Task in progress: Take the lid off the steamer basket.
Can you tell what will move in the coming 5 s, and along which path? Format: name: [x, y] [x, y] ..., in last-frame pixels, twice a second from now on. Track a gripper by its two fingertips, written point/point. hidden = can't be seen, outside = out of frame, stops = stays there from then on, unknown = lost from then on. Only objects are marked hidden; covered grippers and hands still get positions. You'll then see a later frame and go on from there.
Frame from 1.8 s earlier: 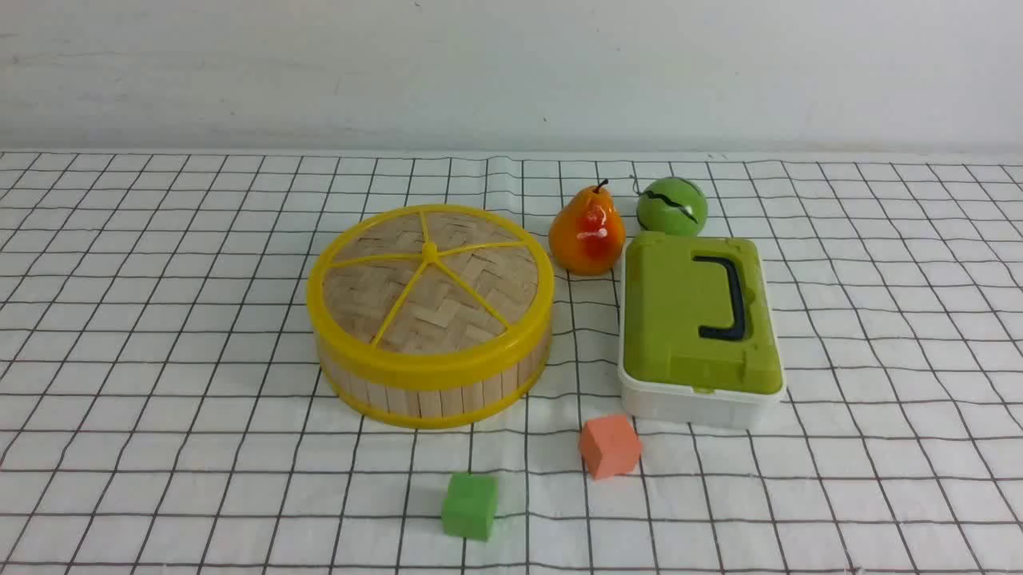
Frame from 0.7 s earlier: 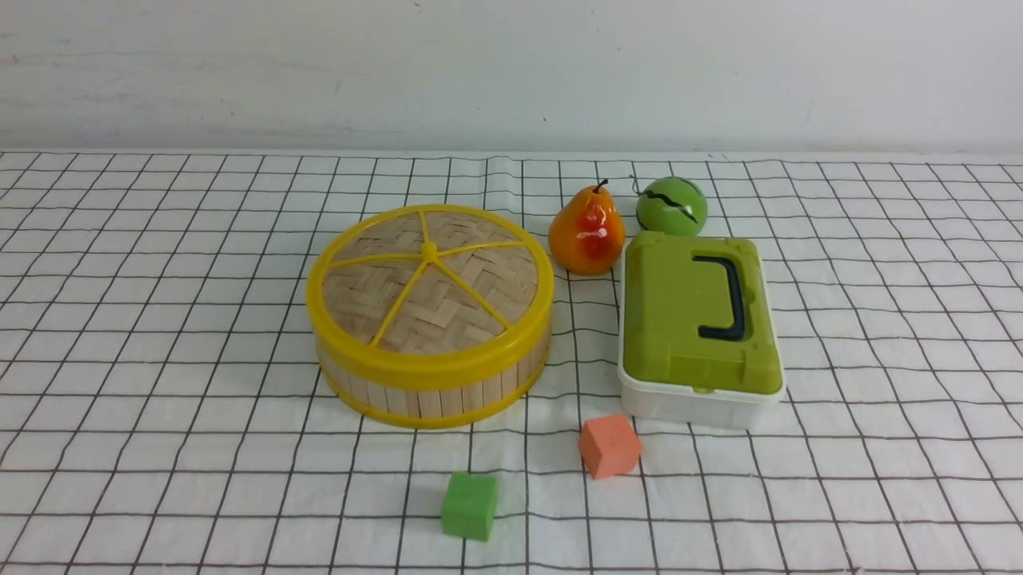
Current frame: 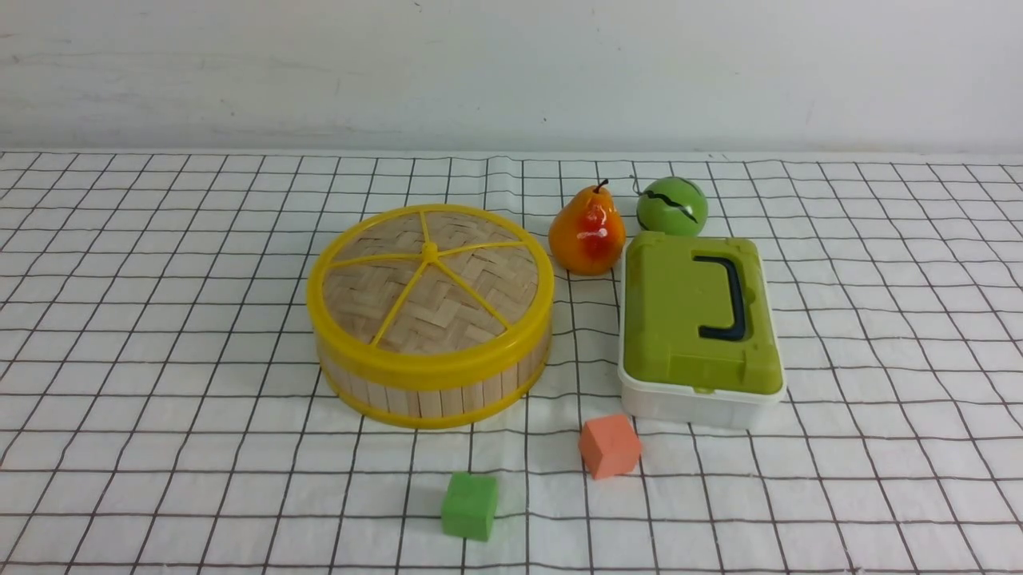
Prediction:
yellow-rimmed woven steamer lid: [430, 292] [430, 292] [430, 292] [430, 292] [430, 292] [384, 239] [326, 172] [269, 106] [205, 228] [165, 363] [177, 362]
robot's left gripper: outside outside outside [167, 355]/[177, 350] [436, 246]/[452, 247] [402, 234]/[451, 241] [424, 248]/[437, 250] [300, 54]/[317, 57] [110, 229]/[127, 228] [147, 318]/[164, 315] [134, 174]/[155, 170]

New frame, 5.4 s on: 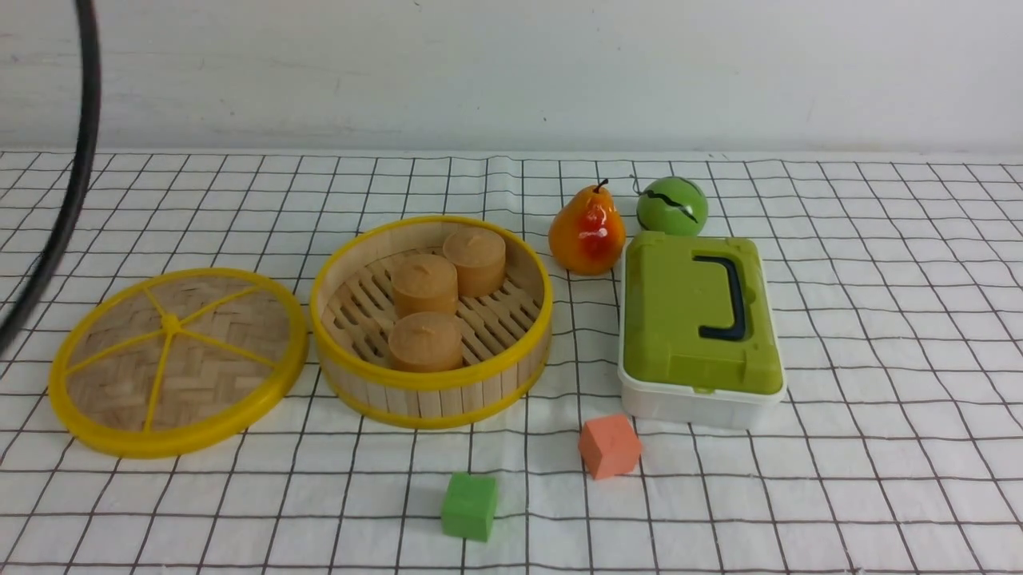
robot's left gripper: outside [28, 388]/[28, 388] [56, 549]/[56, 549] outside outside stops

